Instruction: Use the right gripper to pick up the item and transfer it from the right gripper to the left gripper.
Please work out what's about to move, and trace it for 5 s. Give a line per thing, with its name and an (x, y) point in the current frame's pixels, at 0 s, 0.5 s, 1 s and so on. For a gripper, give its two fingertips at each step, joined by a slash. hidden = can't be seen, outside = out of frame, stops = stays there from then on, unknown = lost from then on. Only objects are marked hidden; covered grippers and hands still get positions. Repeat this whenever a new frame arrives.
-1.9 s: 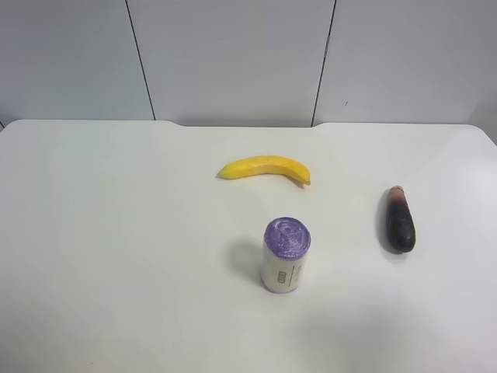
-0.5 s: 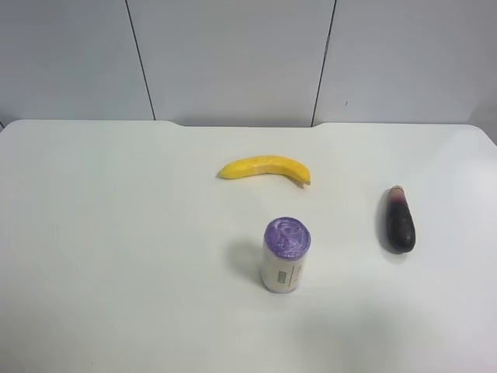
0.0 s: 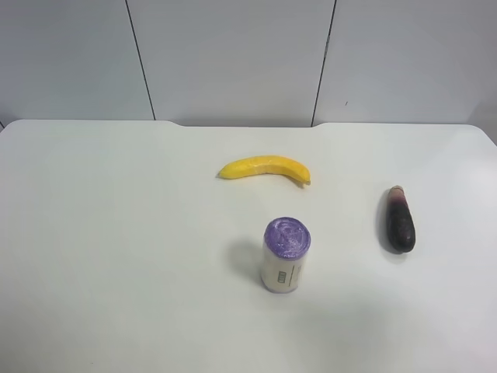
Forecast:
dark purple eggplant: (400, 221) (400, 221) (400, 221) (400, 221) (400, 221) (400, 221) (398, 221) (401, 221) (398, 207) (394, 190) (348, 155)
right gripper: outside (456, 244)/(495, 244) (411, 230)/(484, 230) (384, 228)/(450, 227) (371, 238)/(431, 235) (372, 244)/(424, 242) (383, 246)/(414, 244) (389, 248)/(416, 246) (388, 239)/(416, 235) (385, 227)/(414, 220) (349, 198)/(374, 187)

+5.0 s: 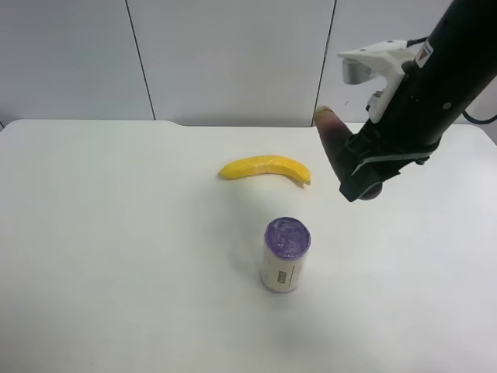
dark purple eggplant: (348, 155) (293, 169) (246, 194) (218, 205) (203, 197) (178, 184) (151, 170) (146, 167) (146, 172) (149, 178) (152, 181)
left gripper: outside outside (36, 249)/(0, 278) (101, 181)/(67, 223) (129, 135)/(106, 195) (131, 98)/(117, 170) (130, 94)/(117, 167) (128, 93)/(115, 162) (122, 113)/(110, 140) stops
right gripper: (349, 198)/(374, 187) (311, 221)/(337, 206) (291, 263)/(312, 240) (271, 291)/(289, 261) (252, 285)/(270, 254) (221, 278)/(243, 247) (187, 268)/(214, 236) (180, 267)/(207, 235) (180, 267)/(207, 235) (173, 275)/(220, 212) (232, 296)/(278, 197)

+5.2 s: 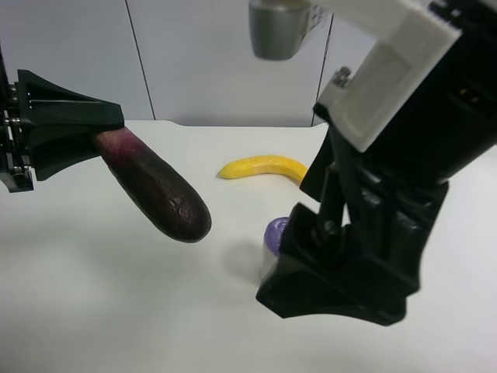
dark purple eggplant: (153, 182) (153, 183) (153, 184) (152, 185) (152, 186) (152, 188) (148, 194) (104, 187) (80, 192) (88, 211) (93, 216)
left gripper: (122, 117)/(110, 141) (122, 117)/(110, 142) (122, 118)/(110, 143) (123, 119)/(110, 144) (123, 120)/(110, 145) (123, 121)/(110, 146) (128, 134)/(115, 154) (111, 136)/(98, 145) (97, 155)/(82, 157) (108, 180)/(93, 180) (115, 186)/(99, 186)
right gripper: (270, 308)/(311, 193) (408, 312)/(414, 177) outside outside outside outside outside outside outside outside outside

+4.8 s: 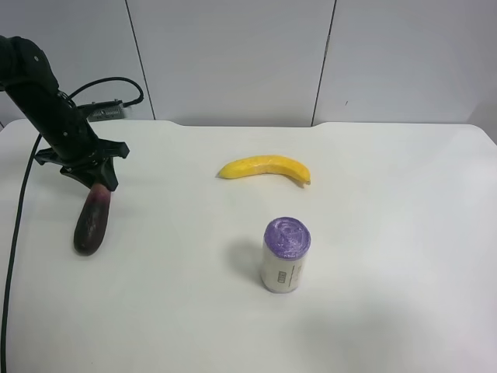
left gripper: (114, 187)/(99, 187) (116, 185)/(100, 185) (121, 178)/(89, 179) (126, 171)/(78, 174) outside outside outside outside outside outside outside

